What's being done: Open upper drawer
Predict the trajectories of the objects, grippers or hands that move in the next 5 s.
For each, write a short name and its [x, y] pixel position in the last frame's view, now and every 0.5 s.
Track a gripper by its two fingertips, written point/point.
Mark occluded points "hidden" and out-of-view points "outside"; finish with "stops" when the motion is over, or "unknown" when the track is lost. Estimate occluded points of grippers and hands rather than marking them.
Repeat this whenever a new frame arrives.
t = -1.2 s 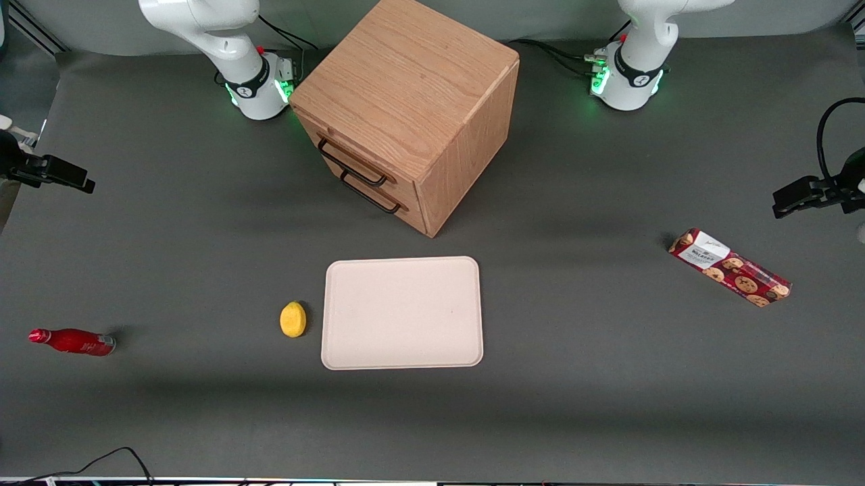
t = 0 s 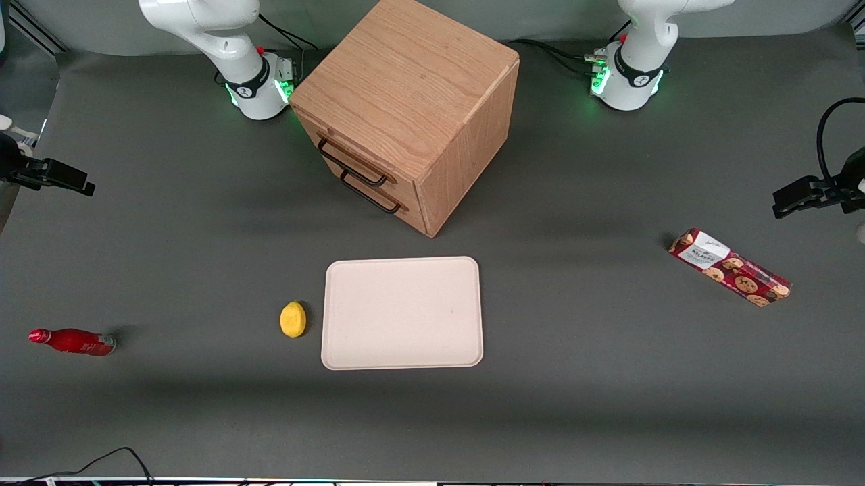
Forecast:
gripper: [43, 187]/[92, 192] [60, 190]/[108, 193] [141, 194]/[188, 184] [213, 182]/[260, 161] [280, 182]/[322, 156] [310, 189]/[346, 159] [325, 190]/[355, 156] [326, 190]/[352, 156] [324, 192]/[349, 159] [326, 196]/[350, 162] [328, 201]/[352, 169]

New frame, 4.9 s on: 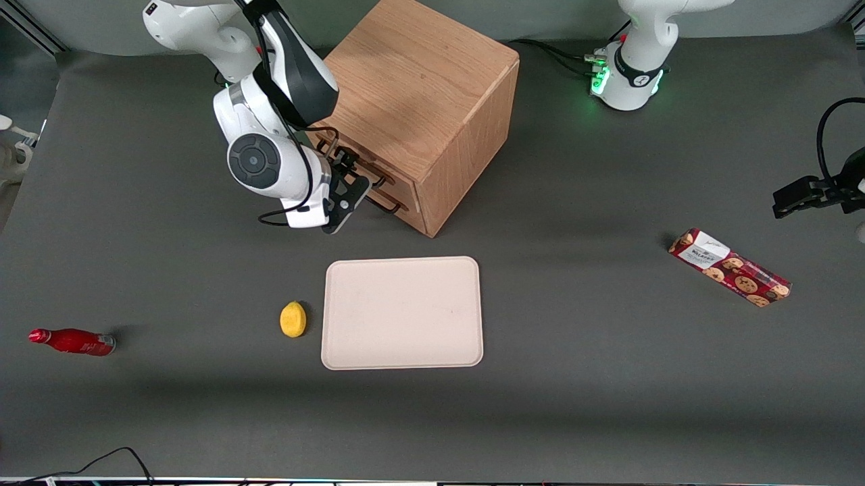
wooden upper drawer with black handle: [400, 113] [396, 119] [380, 138] [360, 162] [344, 181] [334, 193] [329, 199] stops
gripper: [328, 201]/[352, 169] [328, 206]/[351, 173] [306, 228]/[328, 193] [289, 251]/[310, 216] [277, 268]/[298, 231] [265, 285]/[285, 247] [255, 295]/[276, 258] [250, 294]/[273, 254] [205, 243]/[248, 219] [133, 195]/[182, 191] [109, 190]/[154, 193]

